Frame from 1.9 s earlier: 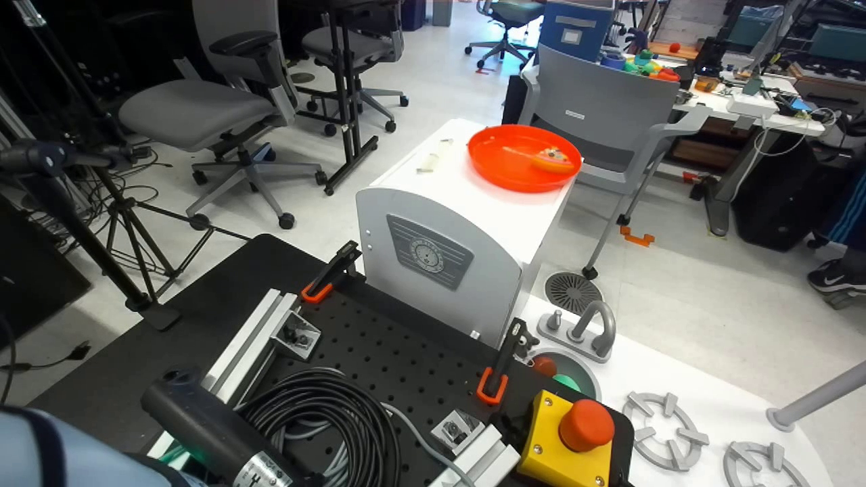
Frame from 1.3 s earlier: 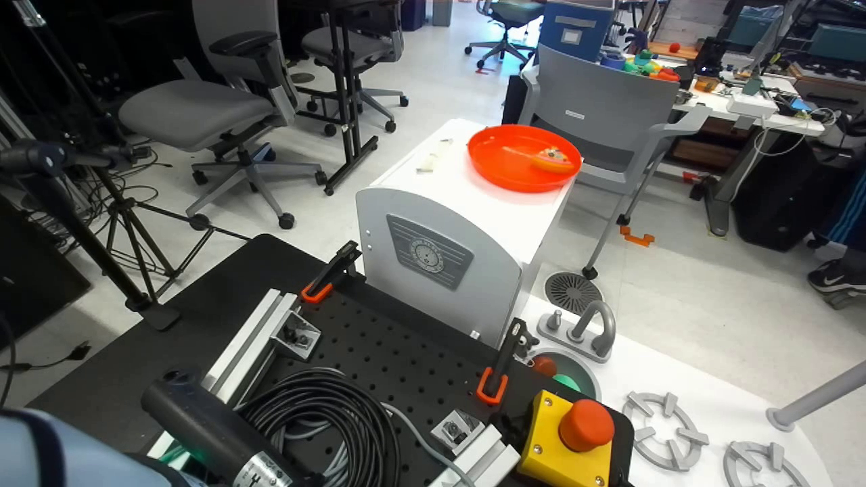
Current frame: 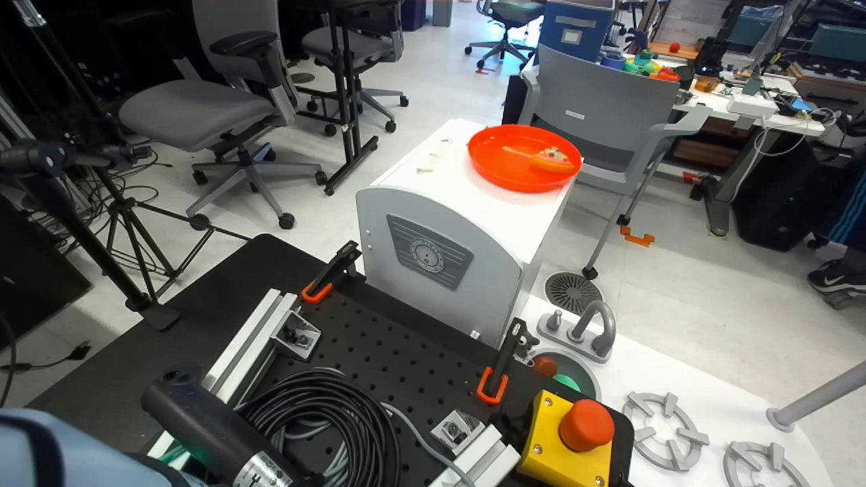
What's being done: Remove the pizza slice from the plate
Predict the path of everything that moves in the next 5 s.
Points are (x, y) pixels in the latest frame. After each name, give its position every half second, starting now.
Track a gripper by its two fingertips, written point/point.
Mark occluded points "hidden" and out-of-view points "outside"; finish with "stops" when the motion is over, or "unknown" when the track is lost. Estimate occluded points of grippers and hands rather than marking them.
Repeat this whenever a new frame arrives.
gripper: outside outside outside outside outside outside outside outside outside (628, 42)/(546, 22) (620, 70)/(542, 49)

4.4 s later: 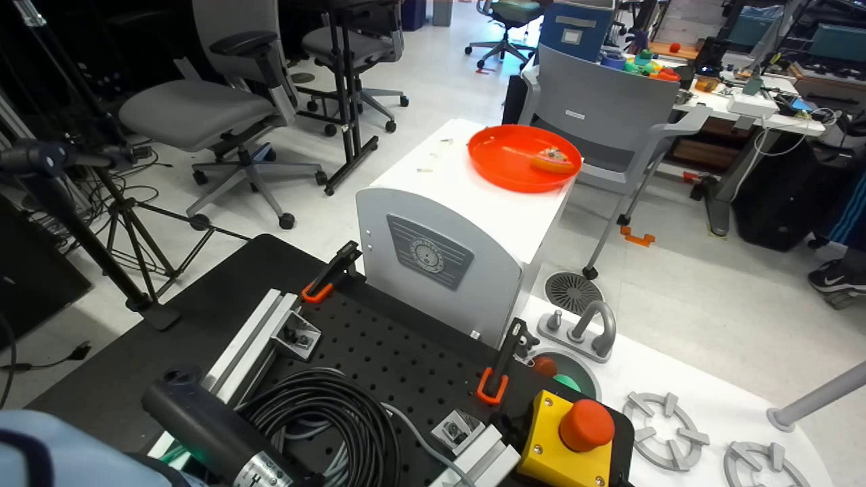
gripper: (635, 30)/(551, 11) (618, 70)/(540, 49) (635, 53)/(560, 35) (635, 54)/(560, 36) (611, 91)/(540, 79) (600, 117)/(531, 105) (607, 97)/(544, 80) (611, 96)/(546, 81) (602, 101)/(539, 90) (592, 111)/(530, 100) (594, 109)/(530, 100)

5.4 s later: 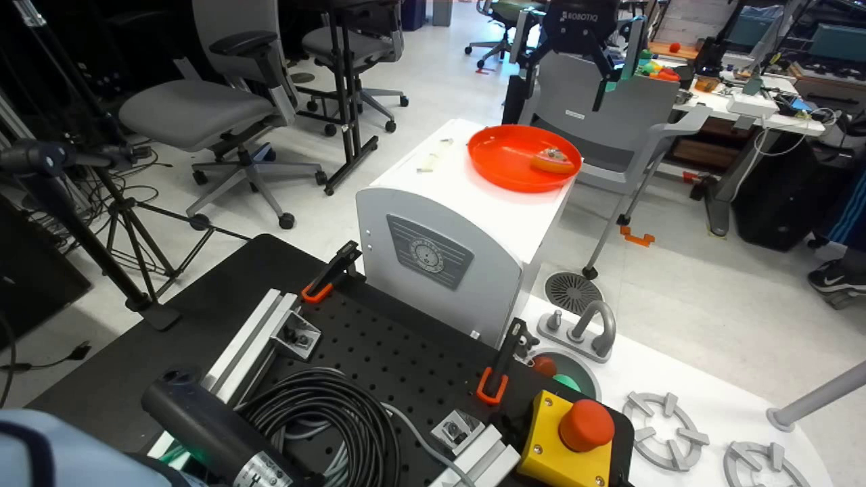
gripper: (593, 110)/(530, 100) (584, 132)/(528, 119) (584, 139)/(531, 125) (584, 140)/(531, 126) (582, 144)/(530, 130) (580, 148)/(527, 134) (570, 160)/(519, 146) (574, 157)/(523, 143) (582, 157)/(531, 143) (576, 164)/(526, 150) (572, 168)/(528, 156)

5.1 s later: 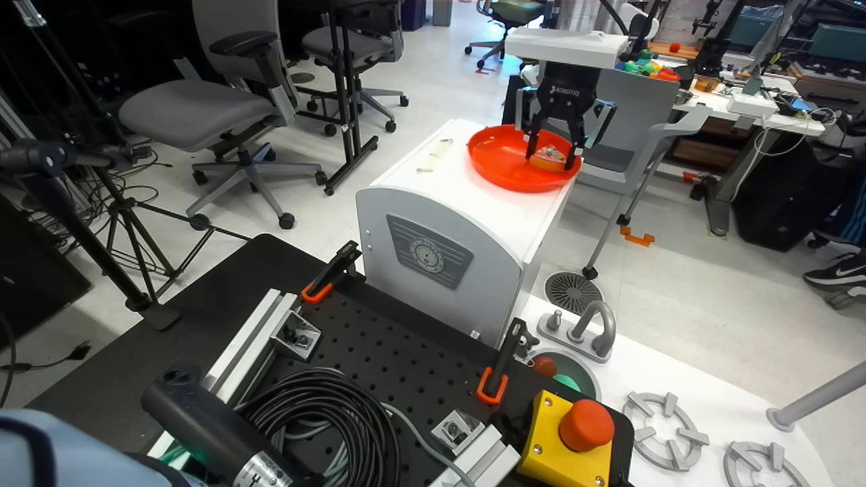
gripper: (567, 169)/(530, 159) (553, 168)/(538, 164) (562, 169)/(531, 160) (574, 165)/(523, 152) (570, 155)/(523, 140) (566, 147)/(522, 129) (564, 153)/(522, 134) (565, 147)/(528, 125) (567, 149)/(532, 127) (565, 153)/(532, 132) (556, 150)/(541, 140)

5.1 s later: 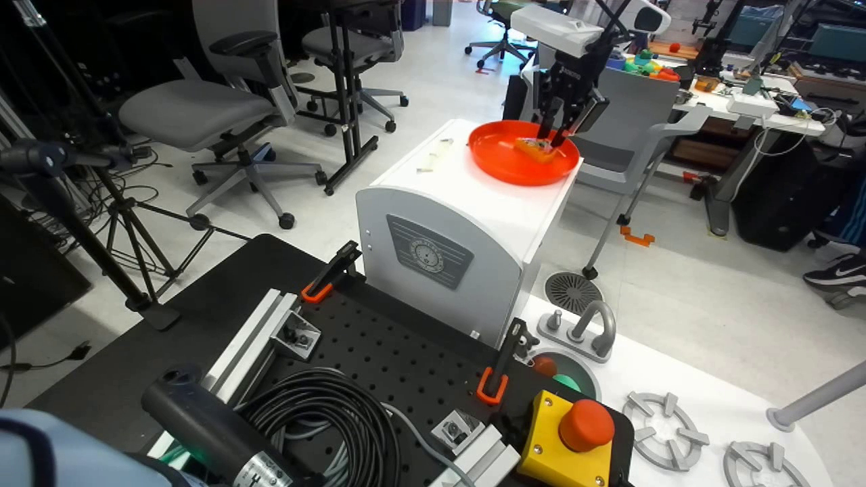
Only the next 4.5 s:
gripper: (555, 149)/(542, 140) (556, 147)/(543, 138) (567, 150)/(536, 130) (566, 150)/(534, 129) (574, 155)/(531, 140) (581, 156)/(534, 144) (580, 154)/(533, 143) (574, 151)/(527, 139) (557, 154)/(511, 141) (559, 153)/(513, 139)

